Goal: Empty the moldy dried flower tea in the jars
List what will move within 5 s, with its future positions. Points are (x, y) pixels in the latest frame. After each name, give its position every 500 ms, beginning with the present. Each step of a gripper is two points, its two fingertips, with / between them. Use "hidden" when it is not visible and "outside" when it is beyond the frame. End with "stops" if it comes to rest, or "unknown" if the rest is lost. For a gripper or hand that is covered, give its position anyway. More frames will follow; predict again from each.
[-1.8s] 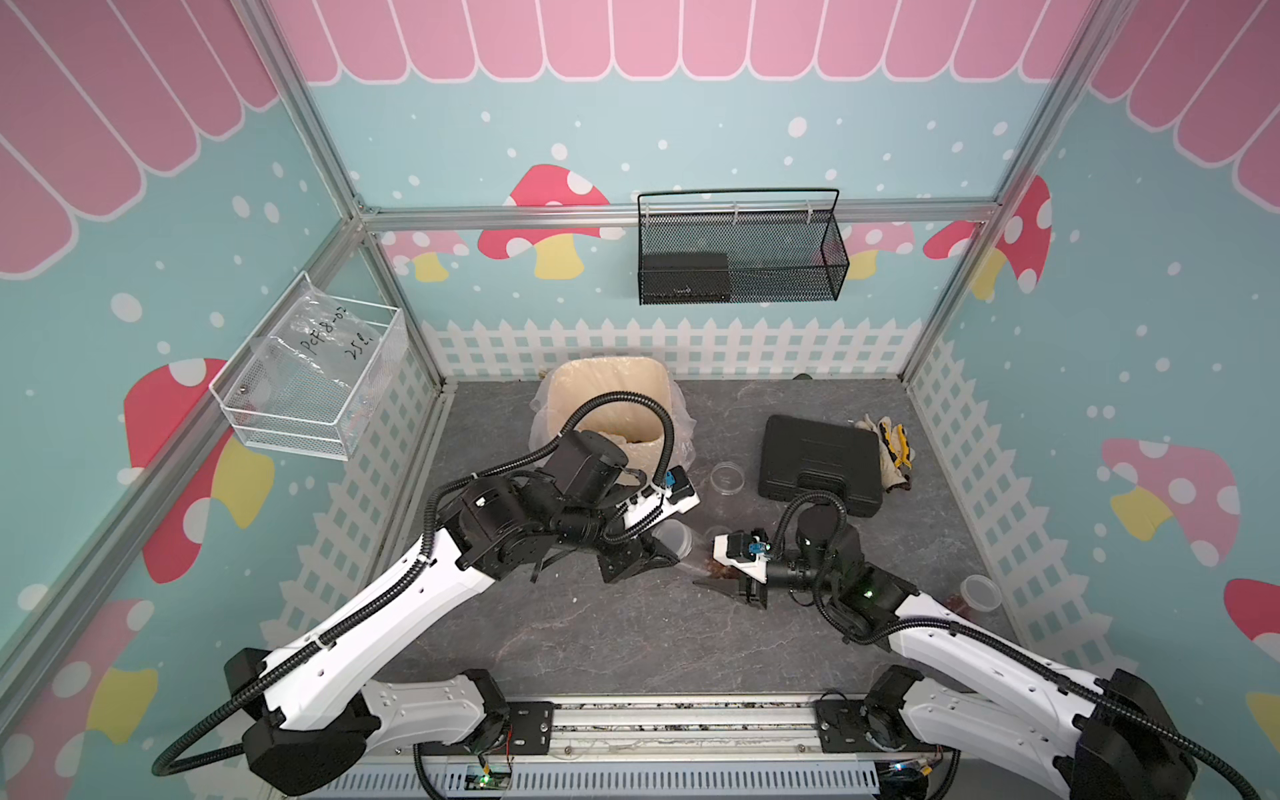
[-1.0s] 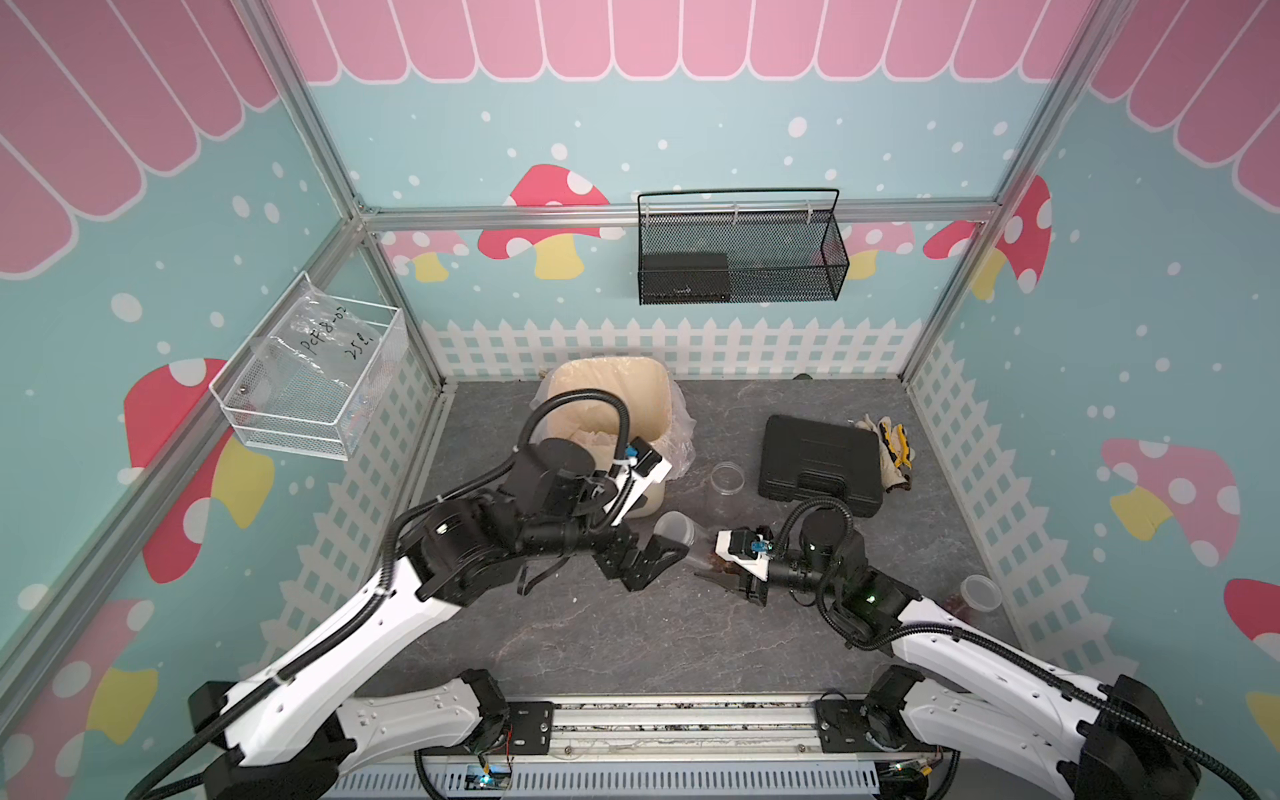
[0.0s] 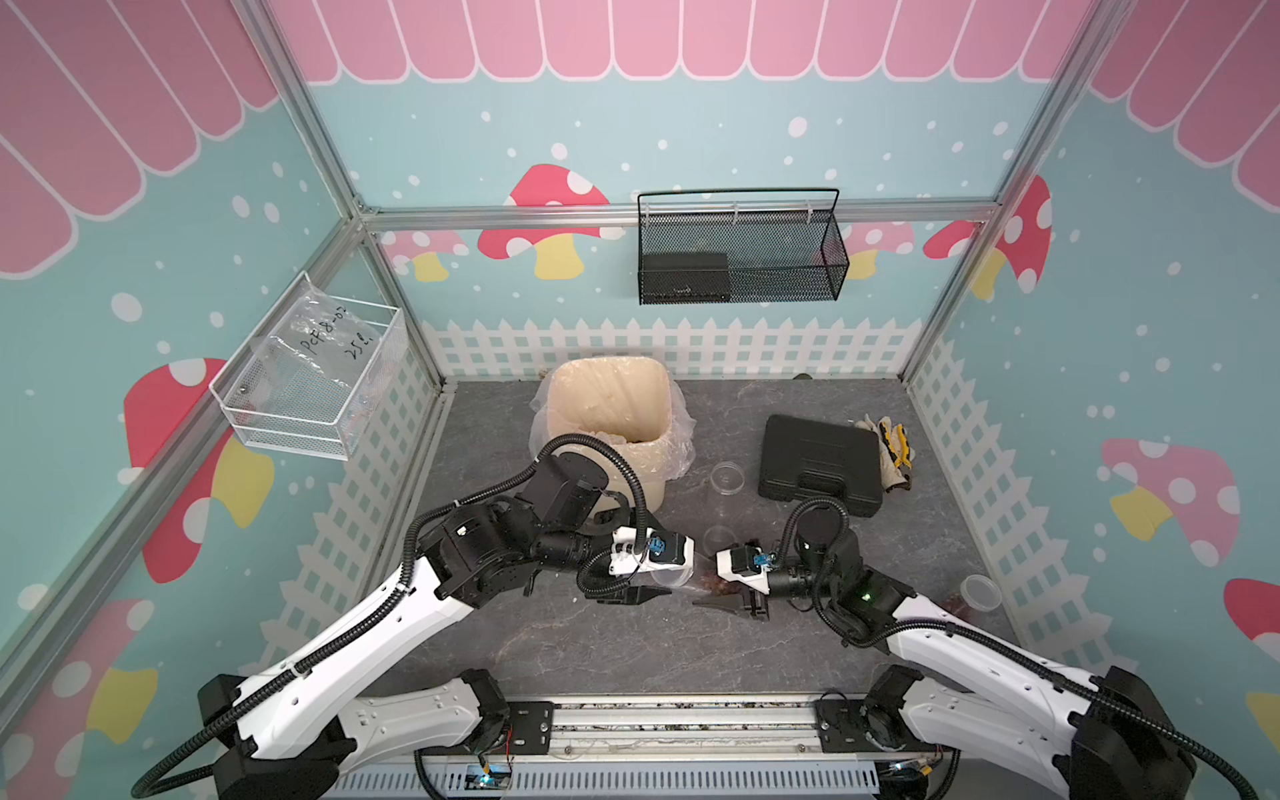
clear plastic jar: (700, 572) (703, 557) (704, 552) (702, 566) (702, 572) (702, 578) (703, 566) (704, 556) (704, 560) (722, 550) (743, 533)
clear round jar lid: (674, 564) (677, 540) (678, 531) (678, 552) (677, 560) (676, 569) (680, 549) (682, 532) hidden hidden hidden
robot's left gripper: (672, 541)/(668, 591) (669, 536)/(678, 566) (661, 523)/(695, 533) (635, 509)/(656, 584) (677, 535)/(675, 596) (681, 557)/(678, 591) (668, 524)/(690, 548) (674, 517)/(703, 523) (641, 499)/(671, 508) (585, 526)/(615, 531) (594, 571)/(622, 573)
robot's right gripper: (693, 601)/(692, 568) (693, 591)/(695, 558) (697, 570)/(703, 540) (696, 590)/(698, 557) (696, 607)/(694, 573) (696, 610)/(694, 577) (695, 583)/(698, 551) (694, 583)/(698, 551) (695, 583)/(699, 552) (710, 575)/(717, 542) (727, 553)/(741, 521)

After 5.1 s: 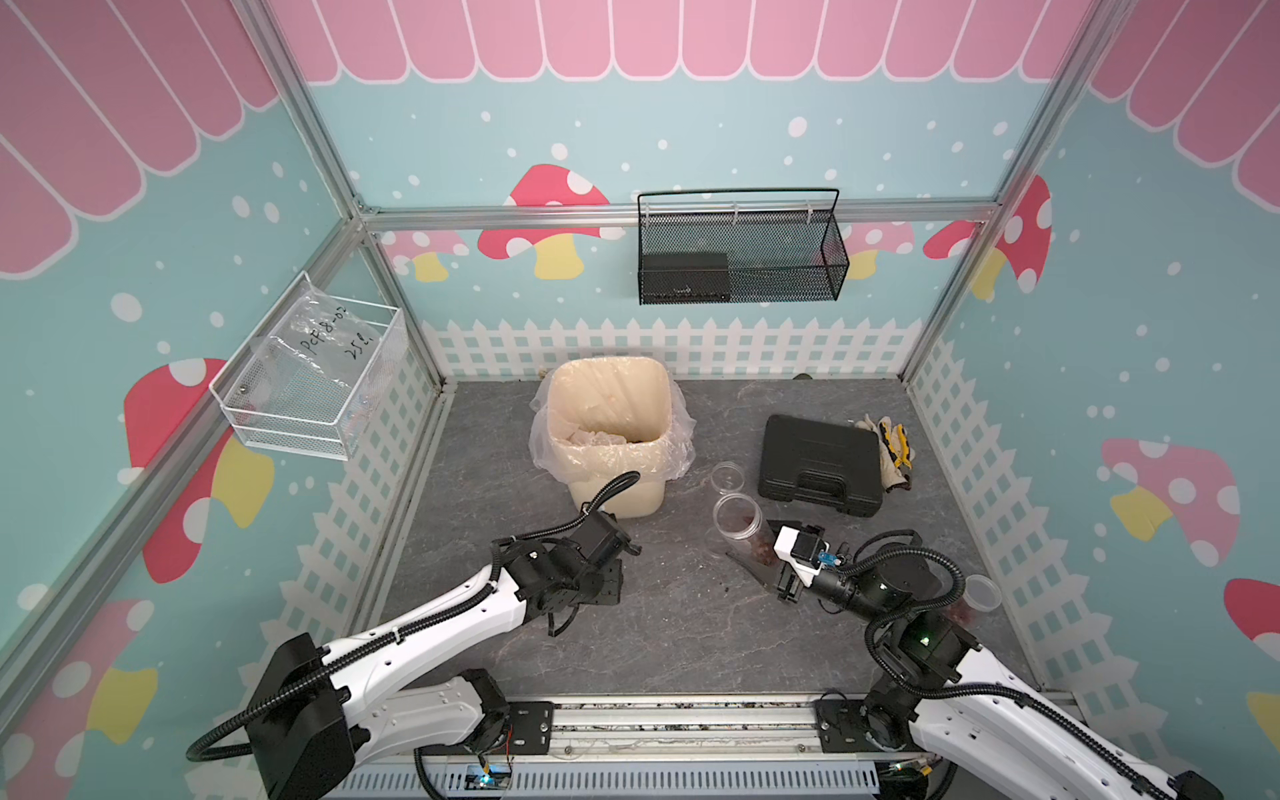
clear plastic jar: (746, 530) (746, 526) (745, 526) (741, 509) (732, 466) (689, 405) (658, 386) (652, 392) (648, 405) stops
robot's left gripper: (591, 578)/(618, 579) (585, 599)/(612, 597) (586, 611)/(613, 609) (578, 626)/(613, 626) (577, 582)/(632, 583) (536, 521)/(597, 538) (527, 518)/(588, 538) (532, 510)/(593, 532) (543, 494)/(602, 513) stops
robot's right gripper: (727, 551)/(741, 520) (727, 548)/(742, 517) (725, 548)/(740, 517) (725, 548)/(740, 517) (720, 511)/(737, 484) (689, 436)/(710, 412) (685, 408)/(697, 381) (698, 396)/(701, 367) (702, 400)/(697, 372) (703, 387)/(694, 363) (704, 376)/(690, 354)

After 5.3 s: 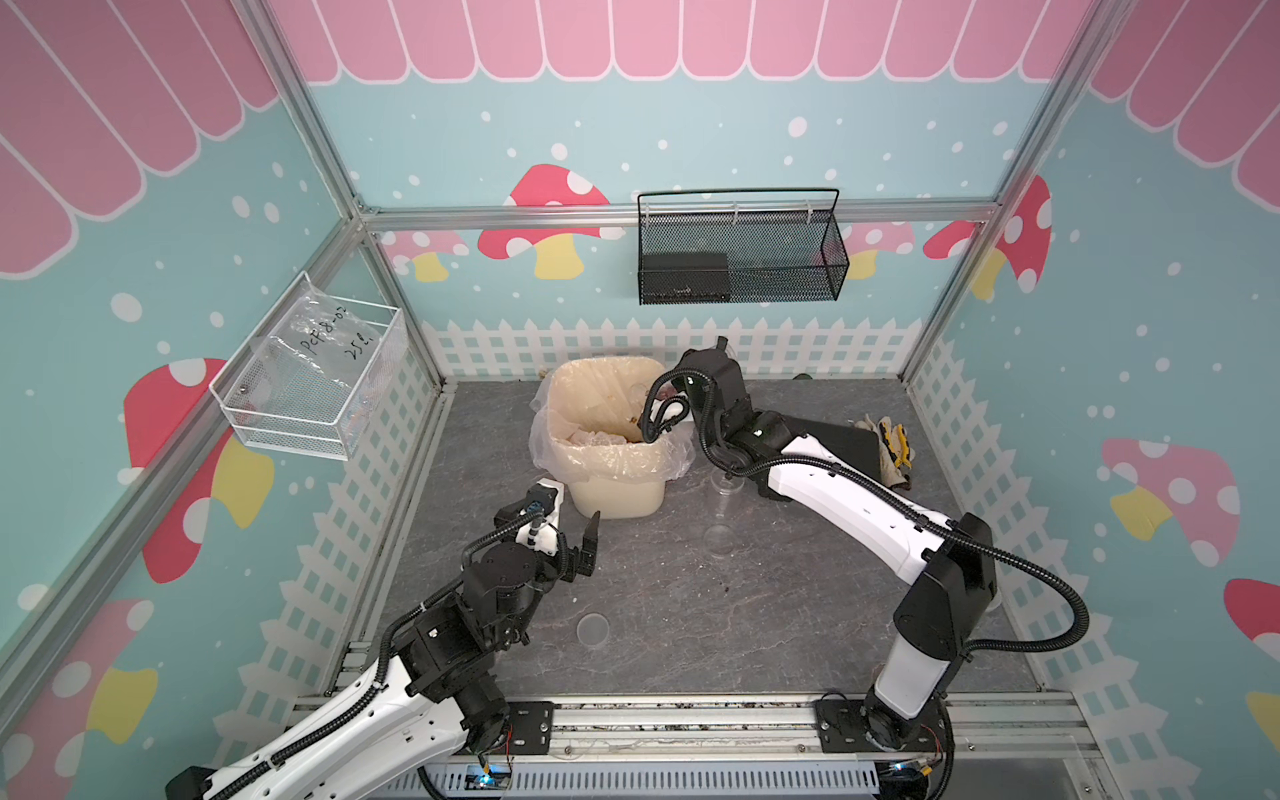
clear plastic jar: (652, 412) (651, 414) (649, 417) (647, 415) (643, 413) (643, 410) (648, 396) (666, 386) (698, 408) (715, 445) (723, 477)
robot's left gripper: (539, 496)/(598, 514) (539, 496)/(598, 514) (539, 496)/(598, 514) (539, 497)/(597, 515) (539, 497)/(597, 515) (539, 497)/(597, 516) (539, 497)/(597, 516) (540, 498)/(598, 516) (548, 502)/(604, 524) (575, 477)/(620, 499) (660, 495)/(676, 501)
robot's right gripper: (704, 373)/(689, 352) (704, 373)/(688, 352) (698, 376)/(681, 356) (694, 378)/(676, 358) (691, 376)/(674, 355) (690, 377)/(675, 355) (689, 378)/(682, 351) (694, 390)/(701, 361) (695, 436)/(708, 407) (700, 473)/(711, 444) (712, 513)/(720, 483)

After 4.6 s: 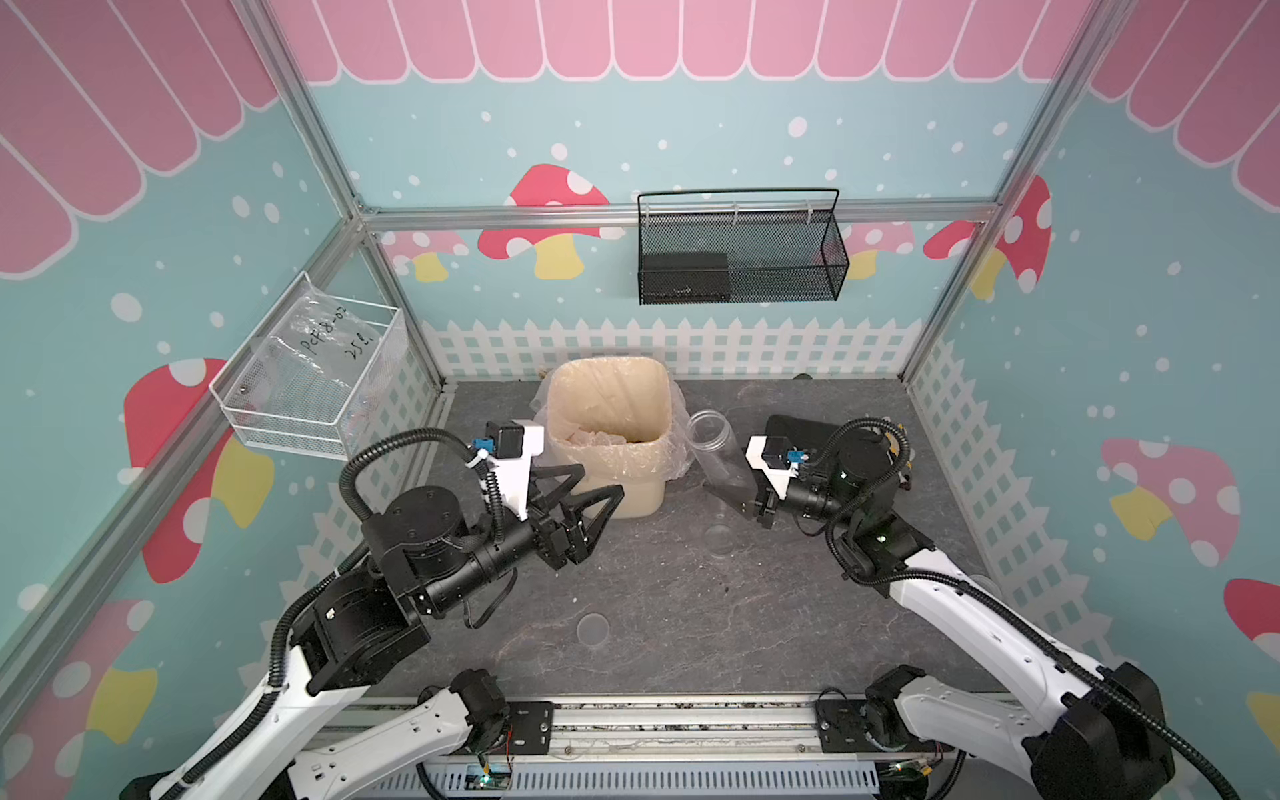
clear plastic jar: (718, 452) (724, 483) (726, 505) (722, 512) (716, 517) (707, 519) (700, 519) (699, 518) (701, 517) (700, 479) (705, 428)
robot's left gripper: (586, 470)/(623, 490) (671, 500)/(685, 505) (686, 488)/(697, 491) (683, 485)/(692, 487) (666, 487)/(676, 488) (674, 492)/(684, 494) (670, 494)/(675, 495) (668, 493)/(670, 494) (668, 494)/(669, 495) (662, 470)/(663, 470) (647, 405)/(648, 405)
robot's right gripper: (705, 483)/(715, 454) (713, 516)/(721, 487) (712, 532)/(719, 501) (709, 542)/(716, 510) (707, 544)/(713, 512) (700, 548)/(705, 516) (695, 549)/(700, 517) (697, 547)/(703, 514) (699, 541)/(713, 486) (724, 506)/(751, 449) (760, 424)/(769, 428)

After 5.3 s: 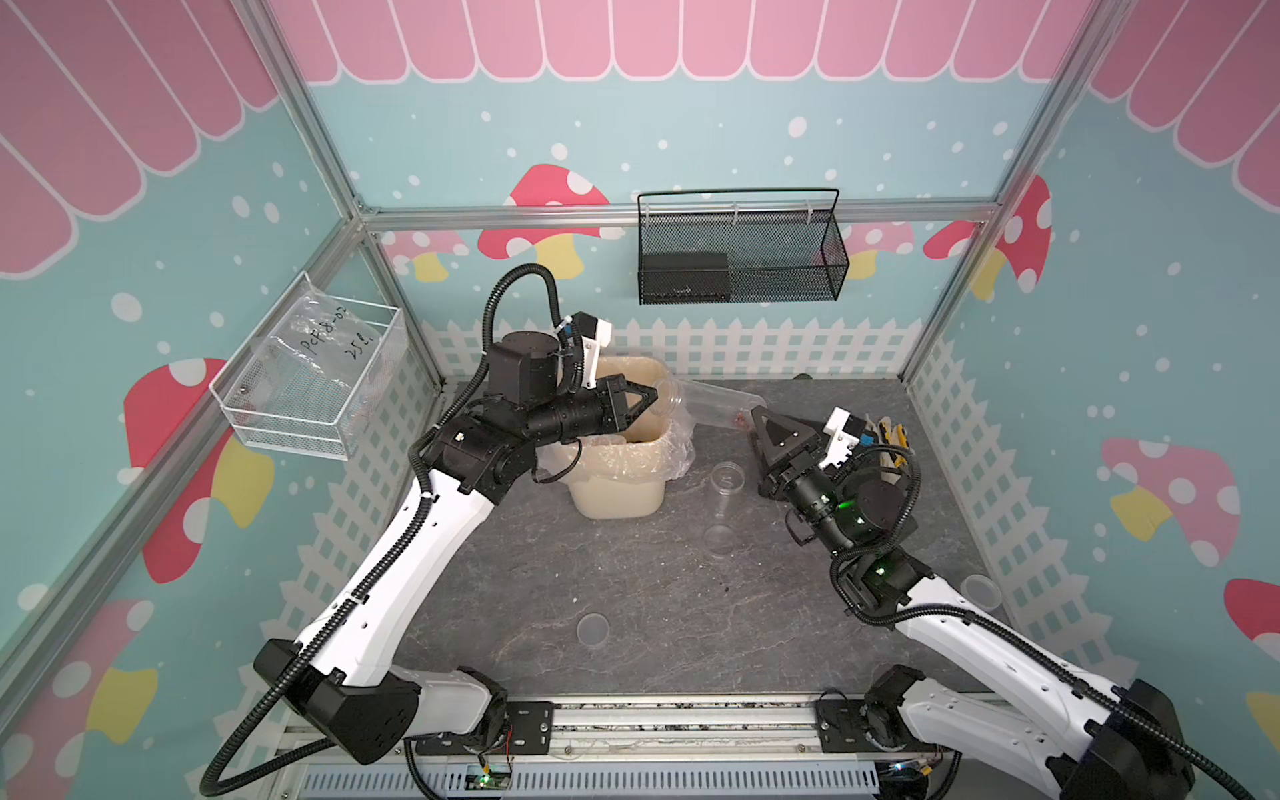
clear plastic jar: (716, 406) (711, 406) (708, 407) (696, 393) (679, 372) (666, 363) (651, 358) (627, 365) (620, 373) stops
robot's left gripper: (652, 394)/(654, 394) (654, 393)/(655, 392) (652, 408)/(653, 408) (627, 415)/(648, 409) (552, 451)/(599, 452) (509, 489)/(565, 495) (491, 491)/(549, 492) stops
robot's right gripper: (756, 409)/(750, 432) (753, 396)/(738, 424) (754, 382)/(738, 400) (752, 375)/(739, 390) (728, 344)/(724, 359) (697, 327)/(712, 336) (645, 326)/(671, 319) (606, 341)/(631, 325) (599, 355)/(624, 338) stops

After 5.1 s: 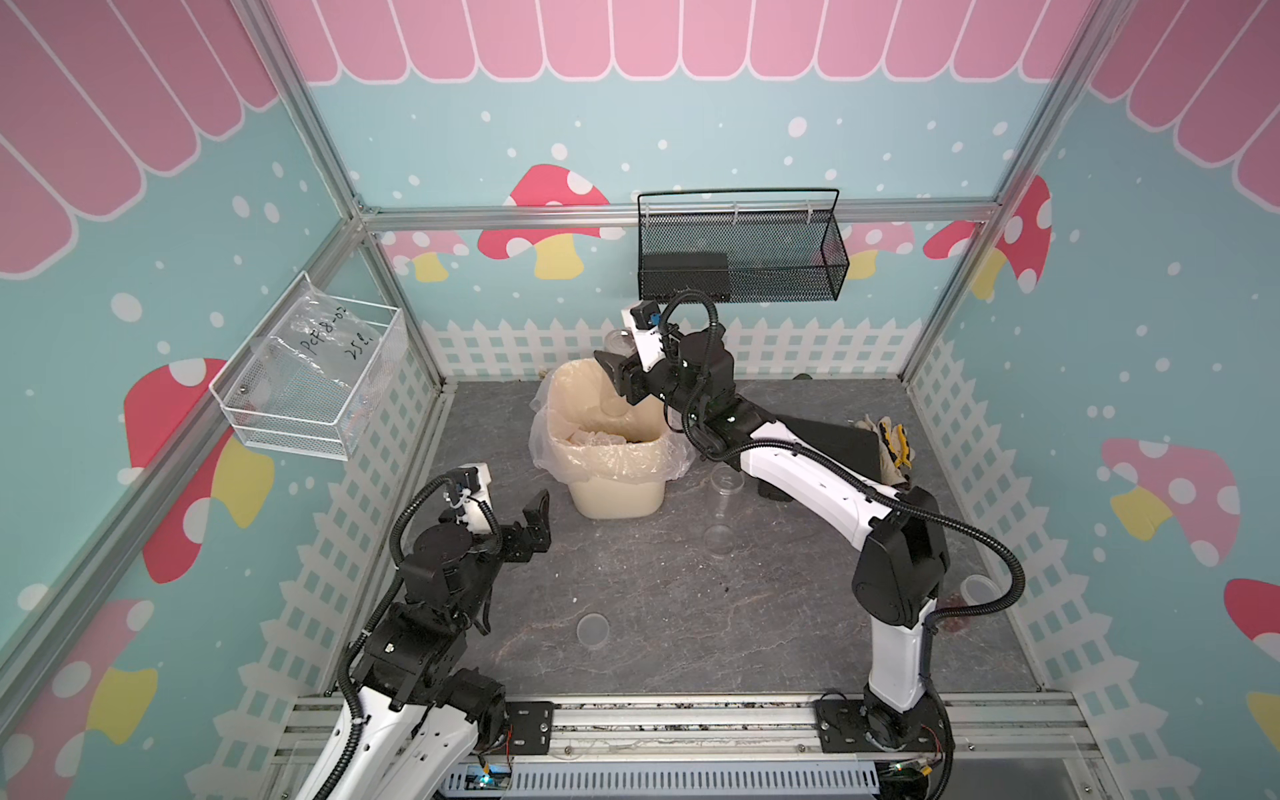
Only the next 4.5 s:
clear plastic jar: (616, 374) (610, 374) (614, 370) (633, 363) (664, 381) (694, 414) (704, 444) (703, 445) (691, 449) (683, 458)
robot's left gripper: (489, 493)/(546, 492) (489, 493)/(546, 492) (489, 493)/(546, 492) (496, 493)/(551, 494) (525, 461)/(573, 470) (582, 449)/(600, 449) (617, 460)/(626, 461) (635, 461)/(644, 460) (645, 464)/(650, 463) (639, 468)/(640, 468)
robot's right gripper: (598, 351)/(622, 335) (591, 353)/(616, 335) (596, 349)/(621, 333) (615, 337)/(640, 326) (699, 322)/(717, 324) (746, 373)/(743, 378) (760, 407)/(748, 416) (760, 407)/(744, 416) (739, 413)/(723, 423) (730, 415)/(714, 426)

